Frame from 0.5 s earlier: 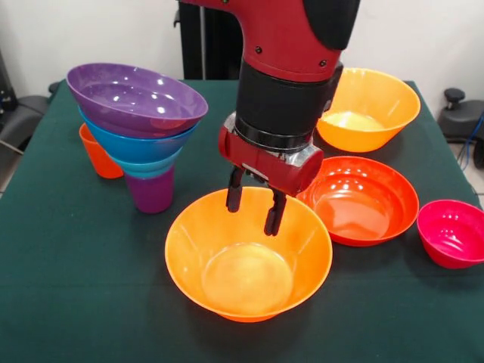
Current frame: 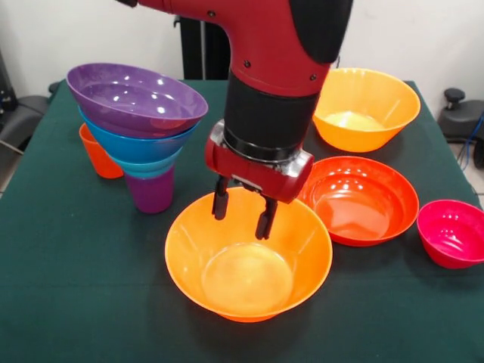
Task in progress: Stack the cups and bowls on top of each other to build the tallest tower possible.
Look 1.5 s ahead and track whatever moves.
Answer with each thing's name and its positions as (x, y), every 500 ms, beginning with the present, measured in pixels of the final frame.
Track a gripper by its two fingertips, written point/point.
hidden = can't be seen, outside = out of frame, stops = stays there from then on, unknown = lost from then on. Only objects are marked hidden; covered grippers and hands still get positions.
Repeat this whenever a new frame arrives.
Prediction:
large light orange bowl: (249, 253) (249, 253) (253, 253) (260, 253)
gripper: (256, 237)/(224, 222) (289, 255)/(256, 243) (319, 264)/(287, 253) (329, 269)/(298, 258)

